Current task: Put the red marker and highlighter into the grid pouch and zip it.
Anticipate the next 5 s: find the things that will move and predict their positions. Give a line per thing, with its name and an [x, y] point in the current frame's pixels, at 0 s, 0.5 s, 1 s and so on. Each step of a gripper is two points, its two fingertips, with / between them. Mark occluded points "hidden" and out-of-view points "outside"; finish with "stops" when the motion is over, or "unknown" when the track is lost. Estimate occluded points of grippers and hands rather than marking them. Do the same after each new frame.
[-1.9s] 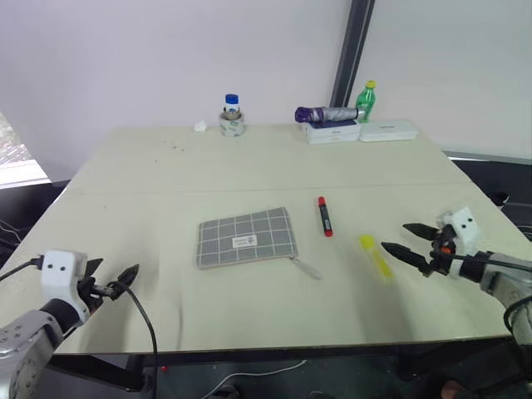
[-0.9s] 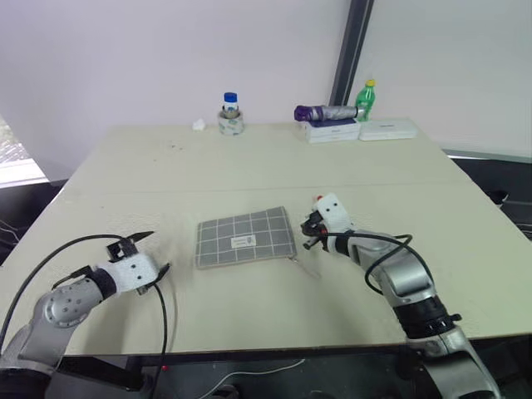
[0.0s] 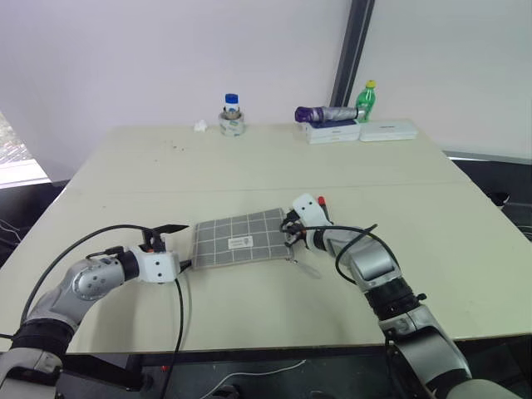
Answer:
grey grid zipper pouch: [242, 239] [242, 237] [243, 234] [244, 232] [254, 212] [258, 206] [261, 205] [264, 202] [265, 200] [262, 197] [254, 198]
left gripper: [190, 226]/[193, 262] [199, 231]/[200, 260] [210, 239]/[209, 257] [221, 247]/[219, 254] [219, 225]/[224, 231] [222, 223]/[228, 227] [228, 225]/[235, 229] [232, 224]/[239, 228] [232, 219]/[239, 224] [227, 215]/[233, 219] [221, 217]/[227, 221]
right gripper: [282, 226]/[285, 221] [284, 224]/[287, 219] [287, 222]/[290, 217] [290, 220]/[293, 215] [299, 208]/[315, 193] [297, 203]/[308, 193] [276, 206]/[280, 203] [264, 216]/[270, 207] [268, 225]/[277, 206] [287, 228]/[300, 206] [322, 222]/[332, 211]

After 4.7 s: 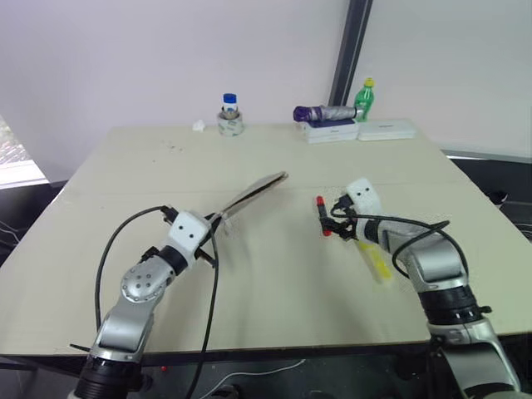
grey grid zipper pouch: [253, 195] [255, 199] [257, 201] [261, 204] [268, 214] [277, 234] [277, 220] [277, 214] [280, 215] [287, 217] [292, 220]
red and black marker: [325, 216] [328, 214] [321, 202] [307, 210] [303, 221] [293, 245] hidden hidden hidden hidden hidden
yellow highlighter: [377, 259] [377, 259] [377, 259] [377, 259] [377, 259] [377, 259] [377, 259] [377, 259] [360, 250] [327, 233] [322, 234]
left gripper: [216, 213]/[222, 217] [224, 219]/[230, 224] [226, 221]/[233, 224] [230, 223]/[237, 227] [239, 232]/[245, 236] [257, 251]/[259, 258] [249, 235]/[253, 241] [247, 229]/[252, 234] [249, 230]/[254, 235] [254, 230]/[259, 236] [257, 232]/[262, 237]
right gripper: [318, 219]/[334, 206] [325, 224]/[331, 214] [329, 215]/[334, 209] [318, 223]/[324, 215] [312, 230]/[317, 222] [304, 250]/[308, 240] [340, 251]/[355, 230] [368, 265]/[385, 244] [363, 262]/[373, 251] [333, 247]/[341, 234] [329, 248]/[336, 234]

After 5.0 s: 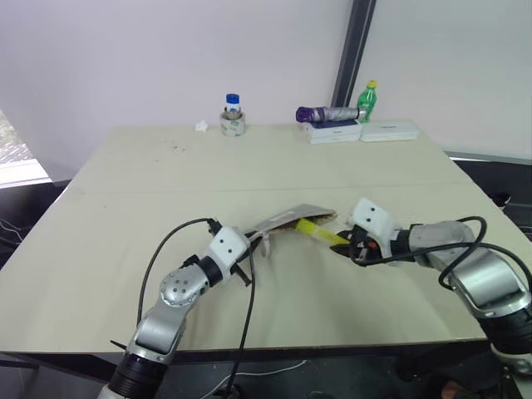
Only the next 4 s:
grey grid zipper pouch: [292, 220] [295, 241] [298, 233] [304, 214] [313, 200] [305, 208] [299, 214] [300, 232] [301, 249]
yellow highlighter: [322, 234] [320, 255] hidden hidden hidden hidden hidden hidden hidden
left gripper: [257, 232]/[262, 237] [277, 255]/[277, 263] [281, 247]/[282, 255] [282, 228]/[286, 233] [283, 212]/[289, 216] [274, 215]/[280, 218] [264, 219]/[270, 223] [252, 231]/[264, 244] [240, 244]/[258, 264]
right gripper: [329, 248]/[336, 234] [319, 265]/[321, 248] [310, 259]/[315, 240] [298, 245]/[311, 222] [287, 232]/[306, 209] [320, 210]/[331, 198] [362, 187]/[365, 184] [350, 216]/[359, 204] [338, 244]/[353, 224]

